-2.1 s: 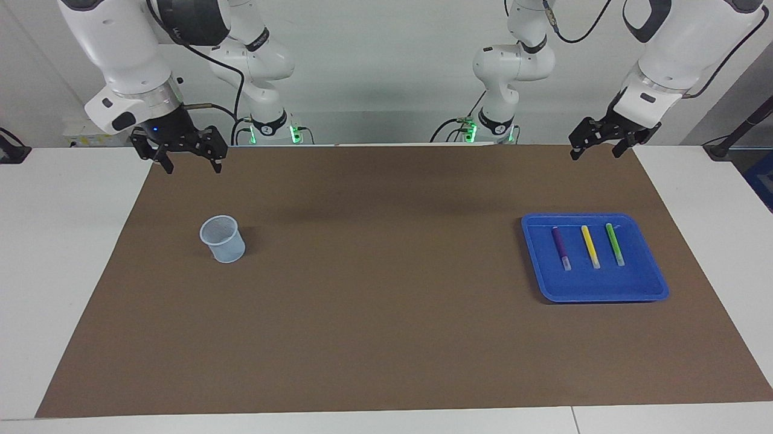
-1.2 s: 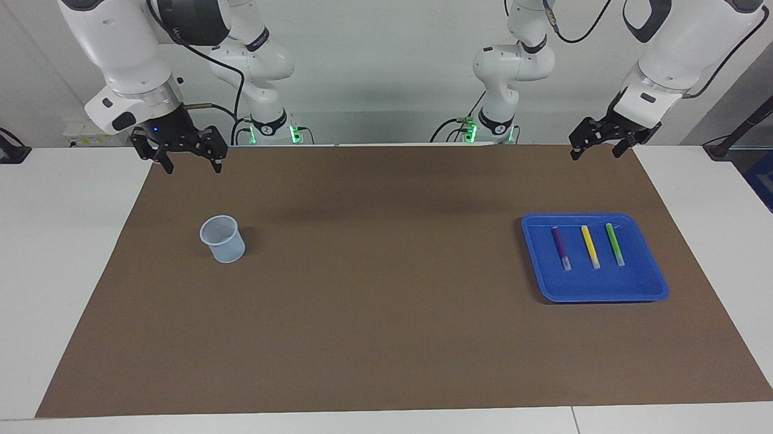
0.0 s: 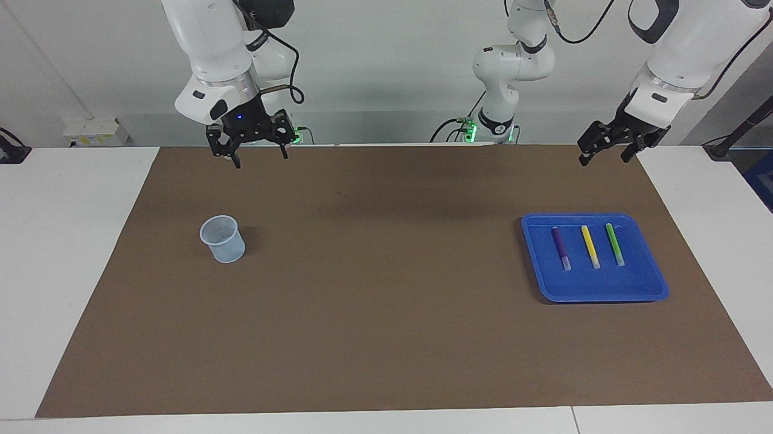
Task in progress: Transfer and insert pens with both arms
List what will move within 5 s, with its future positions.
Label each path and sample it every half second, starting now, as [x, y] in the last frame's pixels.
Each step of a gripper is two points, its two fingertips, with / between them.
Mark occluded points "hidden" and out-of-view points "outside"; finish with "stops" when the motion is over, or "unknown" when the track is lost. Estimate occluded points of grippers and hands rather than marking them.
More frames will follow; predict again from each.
purple pen: [562, 248] [562, 248] [562, 248] [562, 248] [562, 248] [562, 248] [561, 248] [561, 248] [567, 246] [577, 238] [552, 227]
robot's left gripper: [585, 162]/[624, 159] [583, 188]/[618, 183] [567, 216]/[599, 210] [565, 232]/[594, 225] [558, 250]/[587, 243] [553, 254]/[579, 247] [551, 254]/[573, 248] [558, 253]/[563, 252] [564, 250]/[569, 249] [577, 245]/[581, 242] [555, 234]/[555, 229]
robot's right gripper: [240, 165]/[284, 156] [247, 163]/[290, 153] [275, 187]/[314, 178] [311, 196]/[345, 192] [335, 196]/[367, 193] [347, 197]/[379, 195] [354, 194]/[384, 194] [360, 194]/[390, 194] [367, 194]/[397, 195] stops

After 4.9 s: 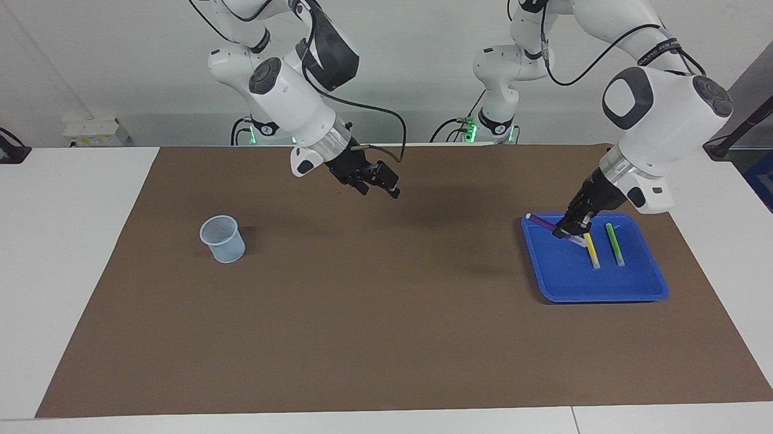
purple pen: [556, 230] [527, 208] [493, 182] [482, 174] [481, 172] [481, 171] [481, 171] [476, 173] [469, 175] [462, 177] [401, 190]
robot's left gripper: [559, 236]/[560, 231] [529, 214]/[528, 209] [496, 187]/[495, 182] [484, 180]/[483, 175] [484, 178]/[483, 173] [484, 178]/[483, 173] [484, 178]/[483, 172] [484, 178]/[483, 173] [485, 183]/[481, 163] [497, 185]/[496, 160] [550, 173]/[559, 156]
robot's right gripper: [368, 193]/[396, 196] [375, 192]/[401, 197] [398, 184]/[419, 188] [452, 152]/[477, 147] [453, 164]/[477, 160] [461, 166]/[477, 163] [466, 166]/[474, 164] [467, 168]/[472, 167] [466, 172]/[471, 171] [457, 174]/[463, 172] [402, 191]/[409, 188]

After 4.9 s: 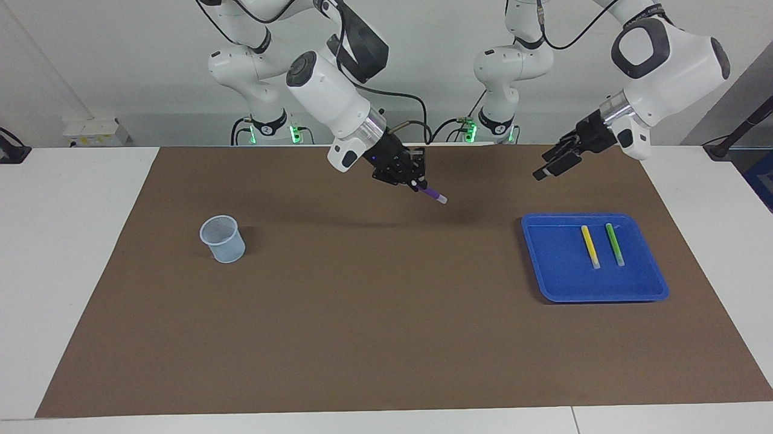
purple pen: [424, 189] [342, 193] [252, 198] [207, 221] [211, 222] [221, 233] stops
robot's left gripper: [538, 177]/[545, 159] [570, 163]/[588, 153] [599, 164]/[626, 159] [604, 183]/[634, 179] [601, 211]/[630, 208] [592, 232]/[621, 230] [586, 249]/[616, 248] [582, 256]/[608, 256] [583, 257]/[607, 256] [595, 257]/[601, 257] [591, 252]/[596, 252]
robot's right gripper: [418, 189]/[425, 187] [338, 196]/[345, 193] [248, 201]/[254, 197] [206, 218]/[212, 213] [212, 220]/[219, 216] [198, 227]/[221, 214] [223, 222]/[257, 203] [264, 211]/[299, 197] [290, 202]/[324, 193] [296, 200]/[330, 191] [296, 200]/[330, 192]

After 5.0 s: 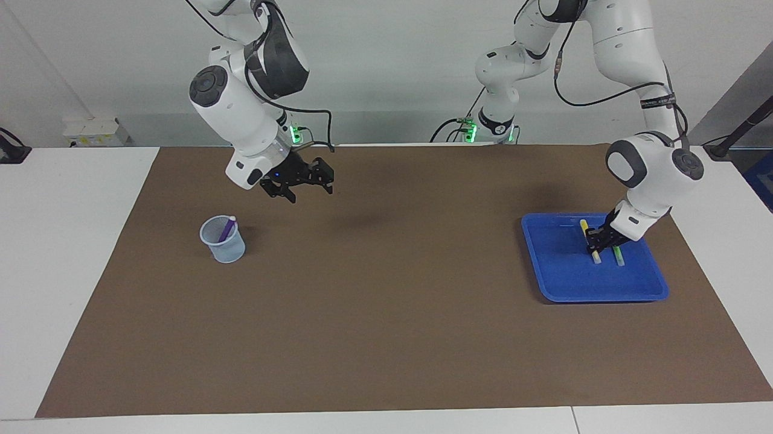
yellow pen: [591, 241] [587, 223] [560, 202] [523, 181] [487, 168] [475, 162] stops
robot's left gripper: [591, 252]/[596, 251] [591, 236]/[596, 234] [569, 215]/[571, 211] [532, 194]/[532, 189] [493, 179]/[493, 174] [479, 172]/[478, 166] [480, 170]/[479, 164] stops
robot's right gripper: [296, 200]/[330, 192] [296, 200]/[330, 192] [309, 196]/[341, 189] [355, 188]/[385, 182] [393, 173]/[421, 169] [441, 146]/[469, 139] [448, 157]/[471, 151] [456, 155]/[474, 150] [460, 156]/[472, 152] stops

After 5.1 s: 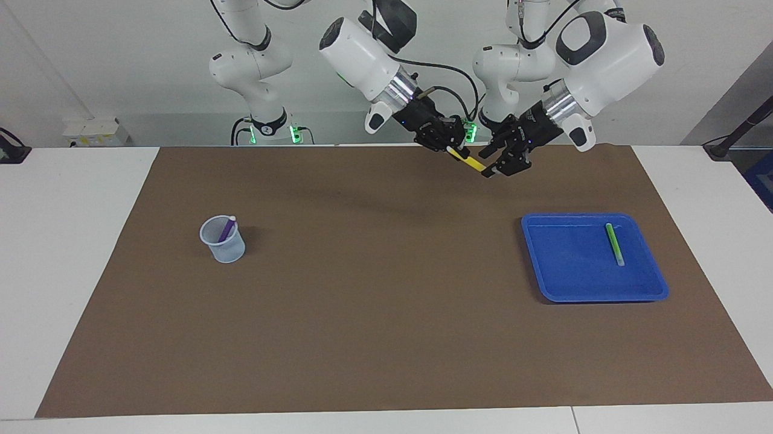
yellow pen: [470, 162] [434, 173] [351, 192] [278, 196] [224, 215] [219, 224] [223, 235] stops
robot's left gripper: [485, 175]/[482, 158] [513, 180]/[509, 154] [545, 175]/[553, 156] [588, 170]/[609, 159] [613, 182]/[644, 177] [619, 214]/[651, 211] [615, 238]/[646, 235] [610, 251]/[640, 249] [606, 257]/[635, 254] [612, 259]/[629, 257] [616, 259]/[622, 259]
robot's right gripper: [462, 158]/[468, 156] [429, 174]/[435, 172] [347, 192]/[354, 190] [272, 199]/[279, 196] [219, 214]/[225, 209] [216, 225]/[222, 220] [205, 230]/[224, 213] [226, 229]/[255, 204] [261, 221]/[292, 199] [286, 211]/[319, 194] [315, 196]/[347, 188]

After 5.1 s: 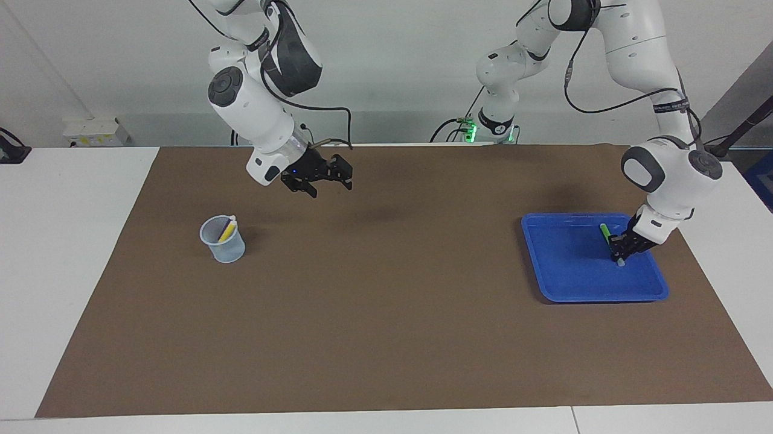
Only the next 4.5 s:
green pen: [612, 244] [610, 240] [607, 229] [592, 206] [567, 191] [529, 172] [508, 164] [487, 155] [481, 150] [479, 148]
robot's left gripper: [616, 259]/[621, 259] [614, 256]/[619, 255] [615, 246]/[620, 244] [600, 222]/[603, 219] [580, 207]/[580, 203] [542, 188]/[542, 183] [519, 177]/[518, 172] [496, 168]/[495, 163] [491, 163]/[489, 158] [490, 161]/[489, 156]
robot's right gripper: [317, 195]/[350, 187] [338, 189]/[368, 187] [348, 187]/[376, 187] [349, 186]/[377, 187] [349, 186]/[377, 187] [356, 186]/[383, 186] [391, 163]/[418, 162] [439, 141]/[467, 135] [458, 137]/[487, 128] [467, 144]/[482, 140]

